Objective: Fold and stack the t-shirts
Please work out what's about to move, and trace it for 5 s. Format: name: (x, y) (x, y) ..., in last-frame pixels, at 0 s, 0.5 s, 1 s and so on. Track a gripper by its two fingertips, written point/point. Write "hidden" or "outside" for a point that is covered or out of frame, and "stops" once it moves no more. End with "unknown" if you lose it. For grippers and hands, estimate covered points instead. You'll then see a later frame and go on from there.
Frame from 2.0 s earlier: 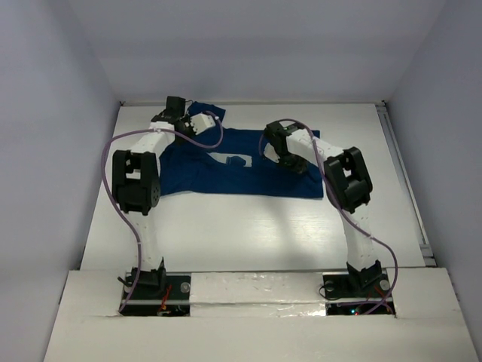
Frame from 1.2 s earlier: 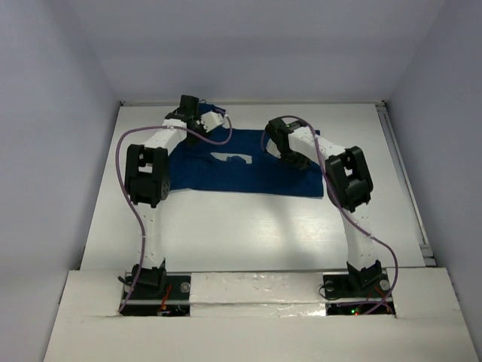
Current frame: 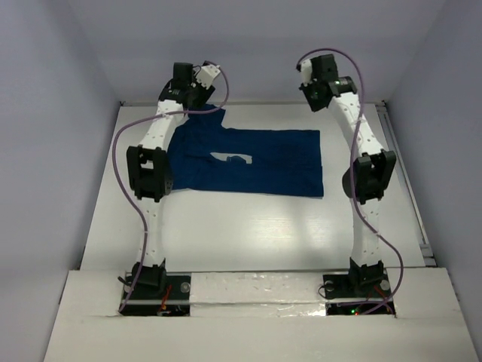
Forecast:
dark blue t-shirt: (235, 158) (235, 158) (235, 158) (235, 158) (235, 159) (234, 163) (230, 176) (229, 185) stops
left gripper: (196, 110)/(207, 102) (188, 152)/(192, 149) (188, 166)/(190, 164) (188, 177)/(191, 176) (187, 184)/(189, 183) (181, 191)/(184, 190) (173, 205)/(176, 204) (176, 201)/(179, 200) (181, 155)/(184, 154) (185, 128)/(189, 126) (187, 129)/(195, 127)
right gripper: (313, 112)/(319, 109) (287, 167)/(291, 164) (286, 169)/(289, 168) (284, 176)/(286, 175) (284, 183)/(286, 183) (283, 193)/(285, 192) (280, 204)/(282, 203) (285, 198)/(288, 197) (300, 155)/(304, 153) (312, 137)/(318, 134) (303, 151)/(311, 148)

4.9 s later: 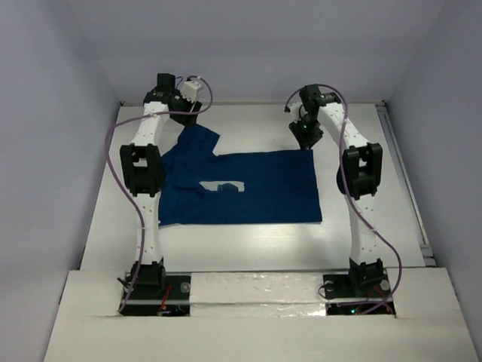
left gripper: (186, 128)/(194, 127) (190, 130)/(199, 129) (194, 133)/(202, 131) (194, 132)/(202, 131) (192, 132)/(200, 132) (191, 135)/(199, 134) (190, 139)/(198, 138) (190, 138)/(198, 137) (190, 138)/(198, 137) (190, 138)/(198, 138) (190, 143)/(198, 142)
right gripper: (303, 152)/(310, 149) (306, 150)/(315, 146) (310, 154)/(315, 152) (303, 158)/(307, 157) (292, 172)/(294, 171) (289, 184)/(291, 183) (290, 183)/(292, 182) (291, 147)/(298, 144) (307, 153)/(315, 150) stops

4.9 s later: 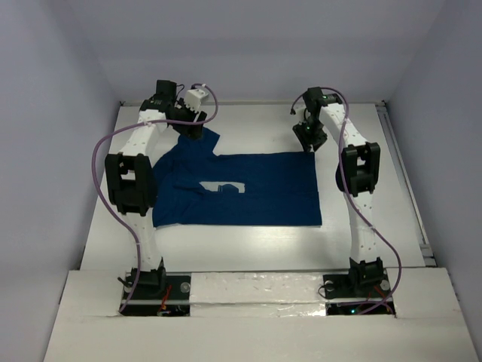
dark blue t-shirt: (229, 186) (229, 186) (229, 186) (229, 186) (229, 186) (227, 187) (224, 193) (219, 204) stops
left gripper: (190, 140)/(198, 139) (191, 156)/(199, 156) (192, 173)/(201, 173) (192, 193)/(199, 192) (191, 210)/(195, 209) (191, 207)/(194, 206) (189, 215)/(192, 213) (177, 201)/(180, 200) (183, 158)/(190, 157) (190, 142)/(200, 143) (192, 145)/(204, 148)
right gripper: (307, 153)/(316, 151) (306, 163)/(312, 160) (305, 172)/(309, 170) (295, 187)/(298, 185) (280, 202)/(283, 200) (272, 203)/(275, 201) (265, 215)/(268, 213) (263, 219)/(266, 217) (278, 173)/(282, 171) (290, 157)/(297, 153) (295, 165)/(303, 161)

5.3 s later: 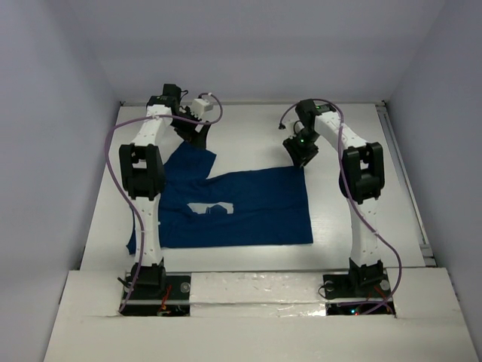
left gripper: (193, 146)/(205, 149) (193, 145)/(205, 148) (193, 145)/(205, 148) (192, 143)/(204, 146) (189, 138)/(201, 142) (180, 139)/(192, 144) (177, 140)/(191, 144) (179, 143)/(190, 146) (182, 147)/(189, 147) (184, 142)/(187, 141) (182, 132)/(185, 130)
right gripper: (297, 168)/(304, 165) (299, 167)/(307, 164) (300, 171)/(305, 169) (300, 173)/(303, 172) (299, 176)/(302, 175) (299, 179)/(301, 178) (296, 181)/(298, 180) (293, 182)/(295, 181) (293, 182)/(295, 182) (297, 177)/(299, 176) (302, 168)/(305, 167)

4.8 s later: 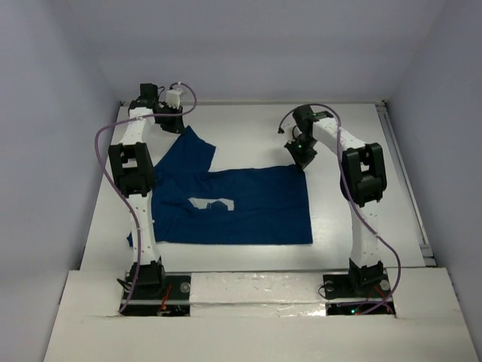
dark blue t-shirt: (219, 201) (220, 195) (220, 190) (220, 192) (222, 193) (223, 195) (222, 198) (222, 201) stops
left gripper: (182, 134)/(185, 132) (181, 129)/(184, 128) (176, 128)/(179, 127) (163, 140)/(166, 137) (160, 156)/(162, 154) (157, 173)/(160, 170) (152, 185)/(154, 183) (146, 197)/(148, 195) (146, 207)/(148, 204) (156, 210)/(158, 207) (157, 214)/(162, 212)
right gripper: (301, 170)/(304, 169) (304, 165)/(306, 164) (307, 161)/(309, 160) (308, 162)/(310, 161) (310, 164)/(312, 163) (312, 167)/(314, 166) (313, 173)/(316, 172) (314, 178)/(317, 176) (312, 183)/(315, 181) (311, 187)/(314, 186) (310, 190)/(316, 188)

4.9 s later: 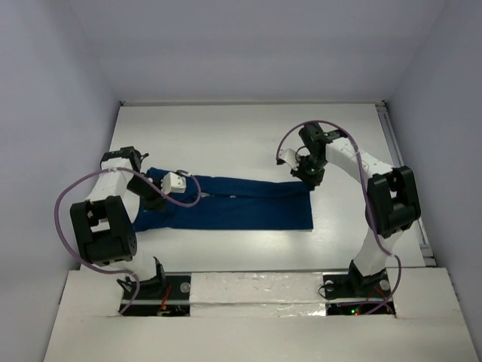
left gripper: (159, 212)/(163, 210) (148, 222)/(158, 222) (151, 196)/(162, 194) (152, 184)/(164, 181) (152, 182)/(165, 178) (155, 184)/(167, 180) (158, 185)/(172, 181) (160, 187)/(173, 183) (160, 188)/(173, 183) (160, 192)/(174, 188) (162, 200)/(176, 196)
right gripper: (310, 189)/(315, 187) (310, 196)/(321, 193) (309, 199)/(319, 197) (297, 200)/(308, 198) (280, 199)/(292, 198) (273, 204)/(286, 203) (271, 205)/(285, 204) (269, 204)/(283, 203) (265, 202)/(280, 202) (267, 213)/(282, 213) (270, 217)/(285, 218)

